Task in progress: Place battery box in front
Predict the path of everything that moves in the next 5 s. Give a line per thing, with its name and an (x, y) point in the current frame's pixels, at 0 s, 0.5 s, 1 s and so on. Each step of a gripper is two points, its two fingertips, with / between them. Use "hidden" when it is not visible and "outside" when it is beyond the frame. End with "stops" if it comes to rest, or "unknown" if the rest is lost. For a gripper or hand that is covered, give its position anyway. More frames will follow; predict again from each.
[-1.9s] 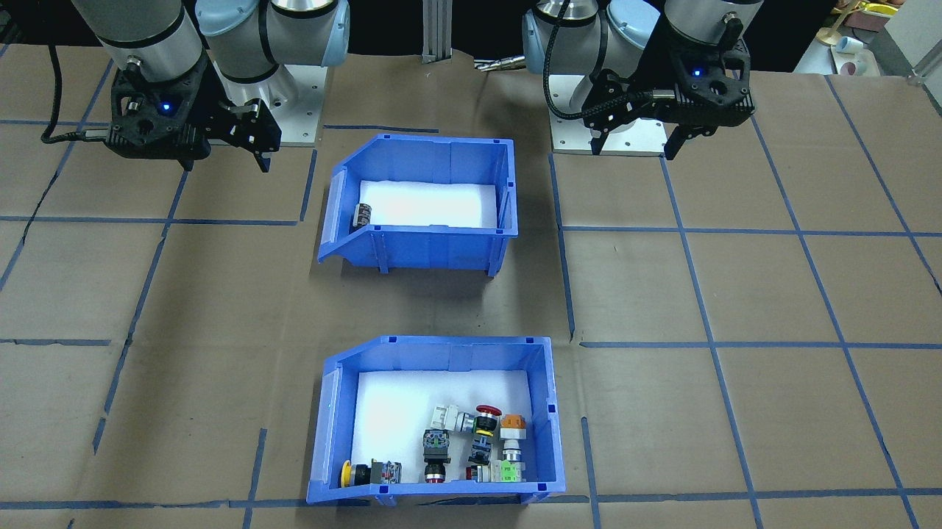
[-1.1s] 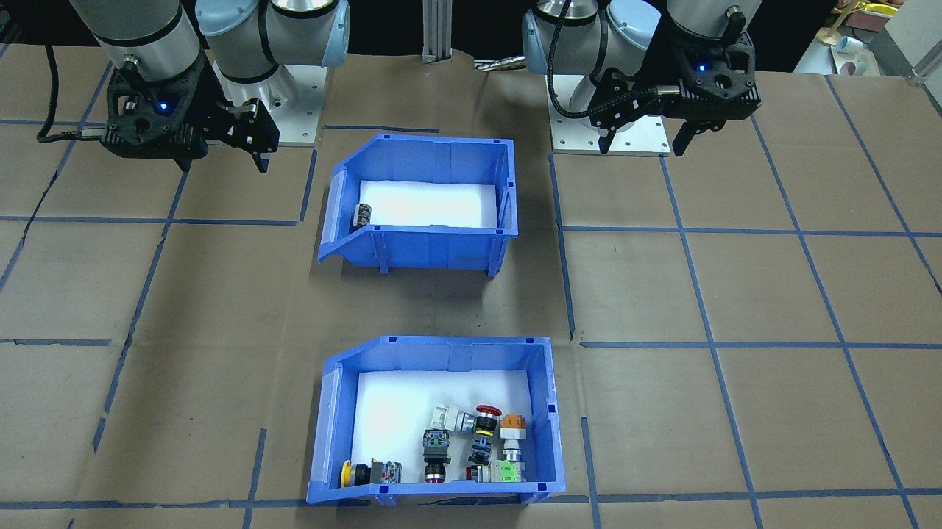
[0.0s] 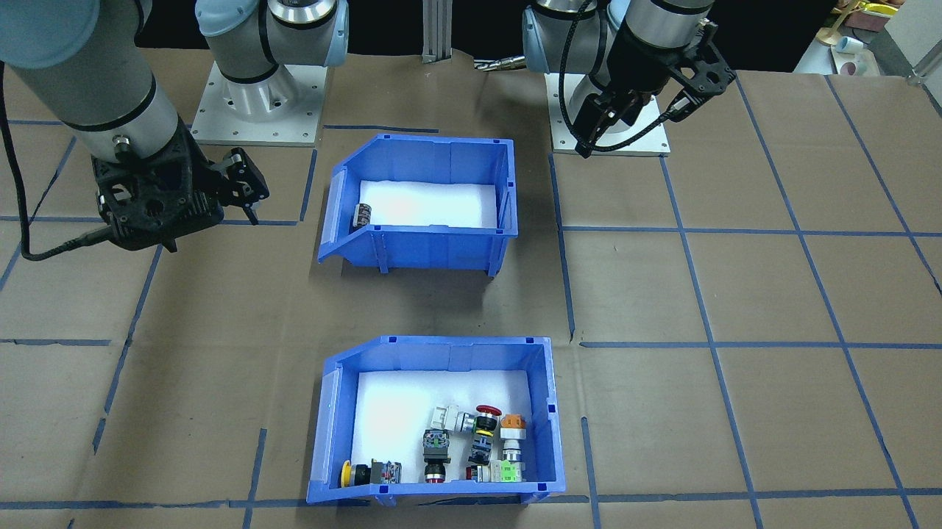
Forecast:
blue bin of batteries: (421, 204) (421, 204) (421, 204) (421, 204) (421, 204) (421, 204) (421, 204) (443, 200) (465, 195) (481, 227) (496, 274)
blue bin of push buttons: (437, 420) (437, 420) (437, 420) (437, 420) (437, 420) (437, 420) (437, 420) (415, 430) (392, 440) (315, 432) (216, 418)
robot's left gripper: (625, 124)/(583, 153) (544, 92)/(527, 134) (490, 99)/(487, 137) (457, 122)/(457, 156) (452, 130)/(451, 166) (443, 162)/(443, 167) (442, 165)/(442, 165) (454, 158)/(454, 158) (481, 153)/(481, 153) (500, 156)/(500, 156) (541, 192)/(541, 192)
robot's right gripper: (252, 219)/(177, 244) (272, 252)/(215, 306) (336, 276)/(310, 342) (421, 299)/(417, 365) (456, 312)/(460, 375) (456, 327)/(458, 382) (460, 353)/(460, 368) (461, 360)/(461, 361) (437, 366)/(437, 367) (331, 389)/(331, 389) (203, 370)/(203, 371)

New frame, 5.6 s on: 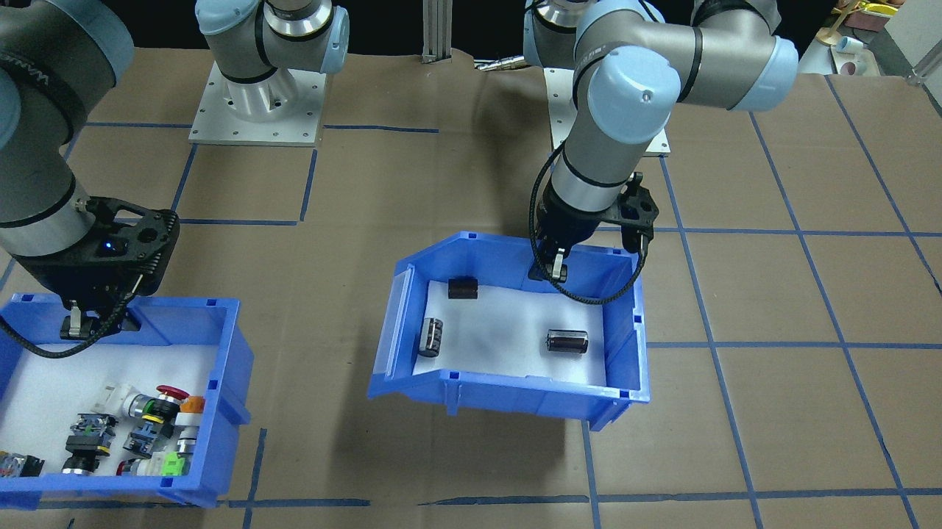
blue bin of batteries: (512, 328) (466, 389) (432, 435) stops
blue bin of push buttons: (103, 401) (126, 347) (145, 299) (156, 267) (180, 247) (214, 233) (262, 229) (332, 229) (383, 230) (390, 235) (395, 238)
black cylindrical battery: (430, 336) (414, 401) (431, 451) (512, 465) (514, 471) stops
black cylindrical battery: (462, 288) (418, 350) (385, 403) (382, 435) (380, 473) (378, 495) stops
black cylindrical battery: (567, 341) (524, 371) (492, 394) (489, 398) stops
robot's left gripper: (535, 274)/(535, 274) (490, 347)/(490, 347) (456, 369)/(456, 380) (457, 345)/(456, 404) (477, 332)/(477, 392) (551, 244)/(525, 297) (634, 167)/(570, 191) (644, 150)/(571, 148) (635, 157)/(563, 150) (642, 150)/(569, 140) (640, 154)/(571, 145)
robot's right gripper: (136, 325)/(136, 326) (145, 273)/(145, 273) (170, 237)/(169, 237) (183, 206)/(182, 207) (203, 186)/(203, 186) (232, 180)/(232, 181) (287, 176)/(287, 177) (360, 179)/(360, 180) (411, 181)/(411, 182) (417, 180)/(416, 196) (414, 165)/(410, 204)

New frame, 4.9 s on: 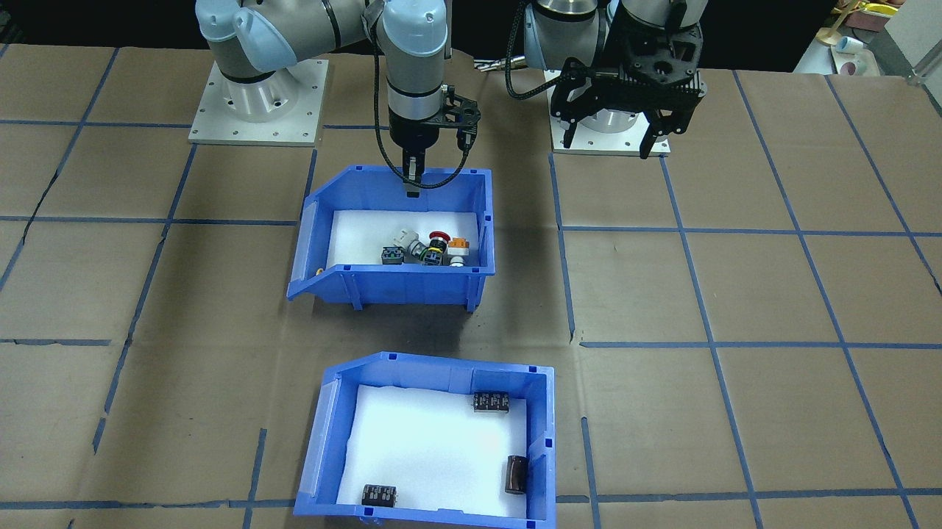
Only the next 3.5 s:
robot's right gripper: (416, 165)/(412, 203) (408, 163)/(401, 202) (387, 173)/(370, 212) (338, 194)/(293, 228) (298, 197)/(230, 208) (281, 201)/(212, 191) (270, 200)/(201, 187) (268, 197)/(198, 186)

